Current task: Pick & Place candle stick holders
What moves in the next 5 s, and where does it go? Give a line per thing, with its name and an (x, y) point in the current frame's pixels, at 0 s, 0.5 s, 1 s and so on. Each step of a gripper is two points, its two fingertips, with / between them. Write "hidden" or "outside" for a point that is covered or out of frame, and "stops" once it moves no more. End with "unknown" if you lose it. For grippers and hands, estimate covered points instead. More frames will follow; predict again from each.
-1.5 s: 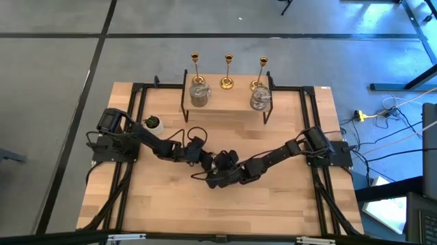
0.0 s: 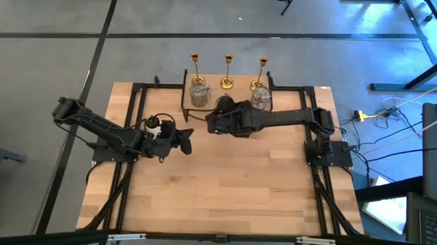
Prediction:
glass jar with twine: (225, 108) (226, 104) (227, 101) (228, 99) (228, 99) (227, 99) (228, 99) (229, 98) (229, 97) (229, 97) hidden
robot's right gripper: (216, 108)/(232, 102) (221, 97)/(237, 95) (222, 94)/(238, 92) (220, 97)/(236, 94) (220, 97)/(236, 93) (216, 98)/(233, 93) (218, 95)/(235, 91) (220, 92)/(237, 87) stops

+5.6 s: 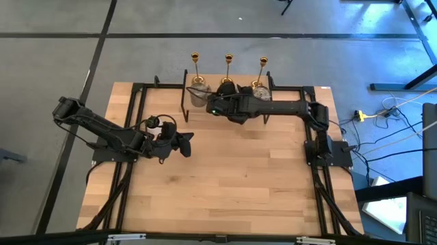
robot's left gripper: (194, 134)/(194, 134) (194, 134)/(194, 134) (194, 134)/(194, 134) (199, 136)/(199, 136) (197, 135)/(197, 135) (197, 119)/(197, 119) (204, 99)/(204, 99) (213, 94)/(213, 94) (221, 93)/(221, 93) (223, 92)/(223, 92) (225, 92)/(225, 92)
robot's right gripper: (220, 89)/(237, 85) (221, 85)/(239, 82) (217, 76)/(236, 71) (195, 112)/(207, 90) (217, 177)/(214, 148) (262, 156)/(261, 130) (285, 135)/(281, 113) (289, 129)/(285, 112) (288, 136)/(282, 118) stops

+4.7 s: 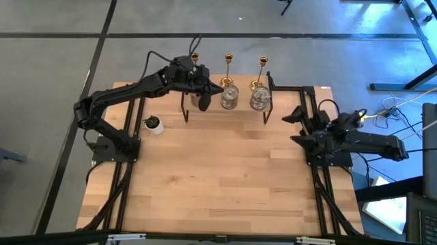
robot's left gripper: (223, 90)/(223, 90) (231, 96)/(231, 96) (252, 93)/(252, 93) (257, 94)/(257, 94) (260, 95)/(260, 95) (261, 99)/(261, 99) (262, 101)/(262, 101) (262, 92)/(262, 92) (265, 102)/(265, 102) (262, 106)/(262, 106) (253, 105)/(253, 105)
robot's right gripper: (290, 137)/(282, 119) (281, 133)/(276, 119) (280, 127)/(277, 114) (280, 127)/(277, 114) (280, 128)/(277, 115) (280, 129)/(277, 116) (280, 129)/(276, 116) (280, 129)/(276, 116) (279, 129)/(276, 117) (278, 126)/(276, 116) (280, 125)/(276, 115)

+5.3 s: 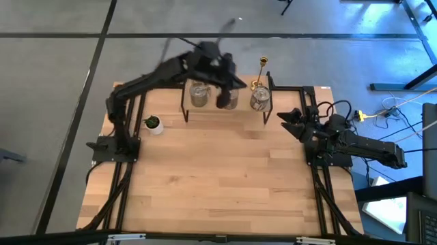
robot's left gripper: (247, 88)/(247, 88) (218, 90)/(218, 90) (207, 96)/(207, 96) (204, 81)/(204, 81) (202, 75)/(202, 75) (202, 75)/(202, 75) (201, 75)/(201, 75) (202, 74)/(202, 74) (202, 75)/(202, 75) stops
robot's right gripper: (281, 123)/(277, 114) (284, 121)/(279, 112) (285, 121)/(278, 113) (298, 98)/(289, 94) (313, 66)/(308, 66) (292, 65)/(291, 65) (266, 135)/(266, 135) (300, 143)/(300, 143) (287, 145)/(287, 145) (276, 141)/(276, 141) (274, 143)/(274, 143)

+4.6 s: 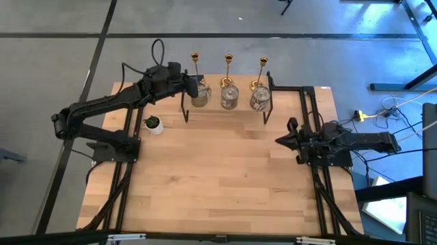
robot's left gripper: (203, 76)/(203, 76) (204, 78)/(204, 78) (204, 78)/(204, 78) (204, 78)/(204, 78) (204, 78)/(204, 78) (208, 78)/(208, 78) (215, 102)/(215, 102) (196, 116)/(196, 116) (174, 121)/(174, 121) (169, 120)/(169, 120) (169, 123)/(169, 123)

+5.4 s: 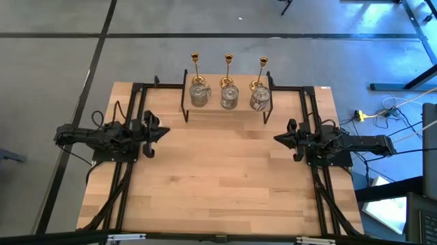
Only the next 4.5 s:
robot's left gripper: (170, 129)/(170, 129) (173, 146)/(173, 146) stops

